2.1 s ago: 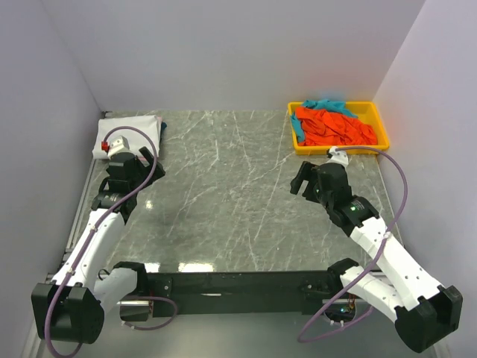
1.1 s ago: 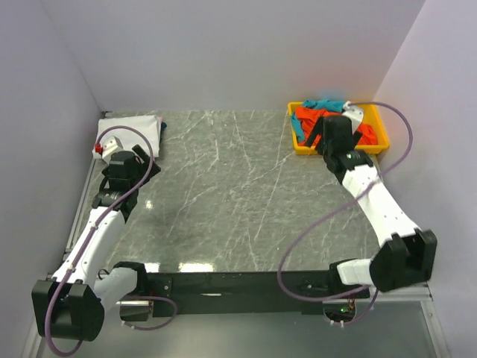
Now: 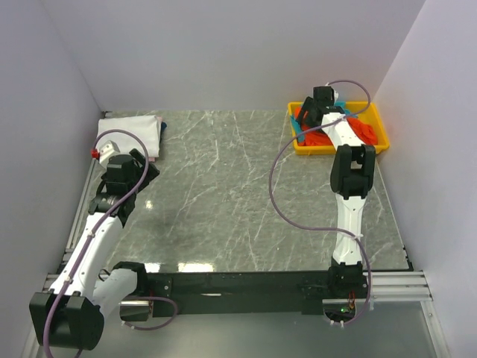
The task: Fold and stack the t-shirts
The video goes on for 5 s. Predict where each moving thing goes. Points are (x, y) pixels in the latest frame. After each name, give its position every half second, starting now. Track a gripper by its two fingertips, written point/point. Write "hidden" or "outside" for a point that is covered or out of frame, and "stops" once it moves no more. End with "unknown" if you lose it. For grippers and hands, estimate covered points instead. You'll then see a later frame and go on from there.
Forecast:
orange t-shirt: (332, 128) (331, 127) (323, 121) (288, 110) (218, 134) (211, 178) (212, 197) (213, 214) (213, 214) (214, 212) (217, 194)
robot's left gripper: (136, 181)/(153, 166) (134, 181)/(151, 166) (136, 181)/(154, 166) (142, 183)/(160, 170) (142, 183)/(160, 171) (143, 193)/(161, 181) (152, 212)/(167, 200) (159, 224)/(169, 214) (166, 222)/(170, 218) (170, 213)/(170, 213) (150, 151)/(150, 151)
robot's right gripper: (300, 122)/(316, 130) (310, 124)/(310, 124) (321, 88)/(321, 88) (270, 59)/(270, 59) (252, 67)/(252, 67) (275, 200)/(292, 202) (264, 204)/(278, 205) (263, 200)/(276, 201) (267, 201)/(274, 202) (274, 199)/(274, 199) (293, 158)/(293, 158)

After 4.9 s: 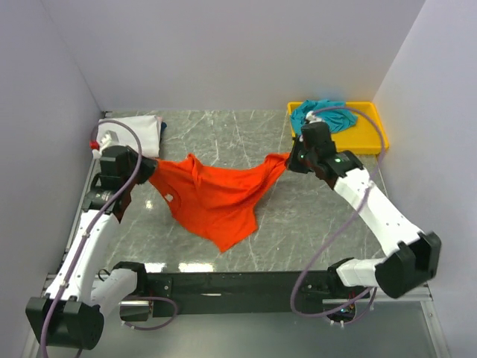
orange t-shirt: (216, 196) (220, 184) (223, 173) (237, 169) (237, 169) (237, 169) (237, 169) (236, 169) (235, 170) stops
robot's left gripper: (156, 162)/(156, 162) (106, 113)/(106, 113) (157, 73)/(163, 70) (186, 142)/(200, 135) (215, 198)/(225, 196) (224, 217)/(233, 216) (228, 218)/(234, 217) (217, 208)/(217, 208) (192, 202)/(192, 202) stops
robot's right gripper: (287, 163)/(287, 163) (329, 146)/(329, 146) (318, 169)/(318, 169) (300, 200)/(312, 205) (301, 201)/(313, 207) (303, 206)/(314, 212) (305, 208)/(316, 214) (306, 210)/(317, 215) (304, 206)/(312, 210) (297, 206)/(306, 209) (293, 213)/(301, 215)

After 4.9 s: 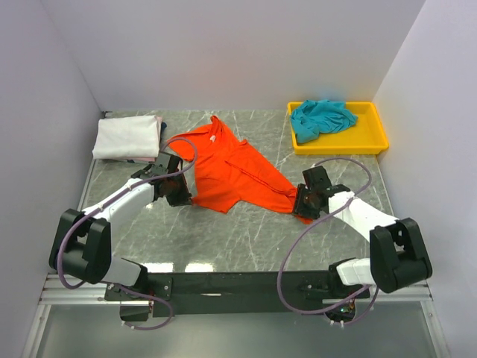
orange t-shirt: (234, 172) (230, 174) (221, 177) (219, 178) (219, 178) (219, 178) (219, 178) (220, 178) (220, 149) (222, 120) (222, 159)
robot's left gripper: (192, 203)/(192, 203) (185, 200)/(185, 200) (160, 186)/(160, 186) (163, 193)/(163, 193) (163, 194)/(163, 194) (162, 196)/(162, 196) (162, 197)/(162, 197) (161, 193)/(161, 193) (155, 128)/(155, 128) (91, 64)/(91, 64) (127, 37)/(127, 37)
robot's right gripper: (293, 213)/(302, 216) (295, 208)/(297, 208) (303, 197)/(303, 197) (261, 226)/(268, 225) (250, 234)/(257, 232) (252, 232)/(258, 231) (256, 231)/(256, 230) (270, 223)/(270, 223) (300, 147)/(300, 147) (363, 95)/(363, 95) (342, 73)/(342, 73)

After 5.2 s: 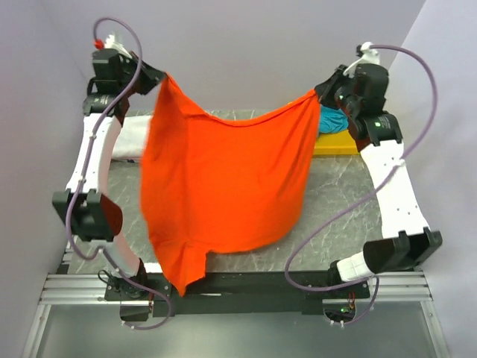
orange t-shirt: (222, 181) (245, 110) (242, 132) (239, 192) (242, 220) (243, 219) (243, 215) (241, 203) (240, 191) stops
robot's left gripper: (165, 73)/(165, 73) (151, 53)/(151, 53) (93, 50)/(93, 50) (173, 74)/(173, 74) (199, 142)/(214, 132) (195, 169)/(210, 158) (200, 178)/(214, 167) (203, 157)/(216, 147) (199, 147)/(213, 138) (199, 166)/(216, 158) (197, 168)/(214, 162)
robot's right gripper: (318, 86)/(318, 86) (341, 75)/(341, 75) (417, 77)/(417, 77) (360, 108)/(360, 108) (331, 156)/(344, 161) (308, 169)/(320, 175) (301, 194)/(312, 200) (300, 179)/(310, 185) (297, 165)/(308, 170) (290, 185)/(301, 190) (289, 192)/(300, 197)

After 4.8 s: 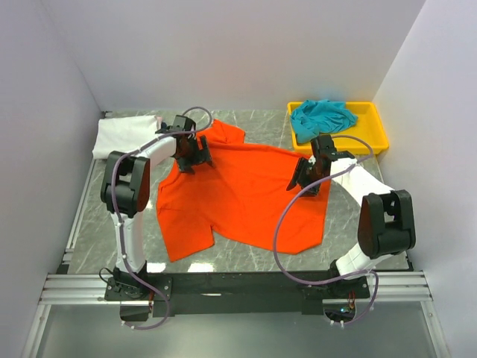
orange t-shirt: (240, 191) (240, 186) (239, 175) stops
robot's left gripper: (195, 173)/(213, 166) (200, 161)/(217, 155) (203, 149)/(220, 144) (198, 147)/(216, 141) (190, 173)/(209, 168) (188, 174)/(206, 168) (183, 181)/(201, 175) stops
robot's right gripper: (288, 189)/(299, 195) (289, 196)/(300, 201) (287, 180)/(297, 184) (293, 202)/(305, 207) (291, 226)/(303, 231) (295, 226)/(299, 227) (301, 208)/(303, 209) (303, 233)/(308, 235) (301, 231)/(308, 234) (304, 222)/(304, 222) (304, 222)/(304, 222)

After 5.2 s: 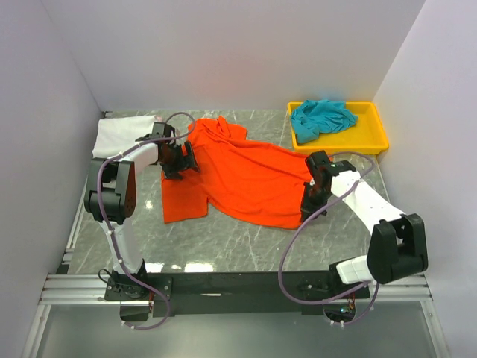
robot's left gripper: (182, 179)/(199, 171) (182, 179)/(199, 171) (182, 179)/(199, 171) (182, 179)/(199, 171) (182, 179)/(199, 171) (182, 179)/(199, 171) (182, 178)/(198, 171) (162, 189)/(181, 180) (152, 219)/(167, 209) (155, 226)/(164, 220) (157, 229)/(164, 223)
robot's right gripper: (302, 221)/(302, 221) (288, 197)/(289, 197) (284, 189)/(289, 191) (293, 198)/(297, 200) (292, 195)/(295, 197) (288, 196)/(292, 198) (289, 199)/(290, 199) (297, 195)/(297, 195) (301, 216)/(301, 216) (301, 225)/(301, 225) (301, 228)/(301, 228)

